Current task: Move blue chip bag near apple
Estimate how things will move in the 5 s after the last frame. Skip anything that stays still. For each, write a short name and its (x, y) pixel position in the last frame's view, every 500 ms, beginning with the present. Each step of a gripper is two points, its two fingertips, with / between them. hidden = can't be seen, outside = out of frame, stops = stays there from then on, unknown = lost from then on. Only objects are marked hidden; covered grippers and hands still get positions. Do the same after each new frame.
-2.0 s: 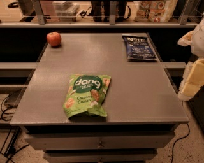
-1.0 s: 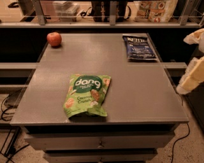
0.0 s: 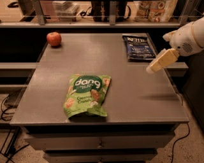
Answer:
blue chip bag: (139, 48) (139, 48) (139, 48) (139, 48) (139, 48) (139, 48) (139, 48) (136, 47) (133, 47) (130, 47) (127, 47)
robot gripper: (149, 70)/(164, 37) (148, 70)/(165, 38) (146, 67)/(168, 40) (142, 62)/(164, 40) (138, 58)/(159, 37) (129, 60)/(150, 41) (123, 60)/(142, 43) (124, 58)/(139, 43) (125, 55)/(136, 44) (126, 52)/(133, 45) (126, 52)/(131, 46)

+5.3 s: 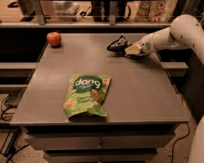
blue chip bag: (126, 48) (124, 47) (120, 46) (110, 36) (101, 34) (92, 35) (89, 37) (81, 36) (76, 38) (73, 40) (69, 43)
robot gripper: (126, 52)/(130, 46) (125, 50)/(129, 45) (121, 47)/(125, 42) (112, 37)/(115, 32) (102, 34)/(106, 28) (94, 35)/(97, 29) (91, 37)/(94, 31) (83, 37)/(86, 31) (78, 40)/(81, 33) (74, 44)/(77, 37) (70, 49)/(73, 41)

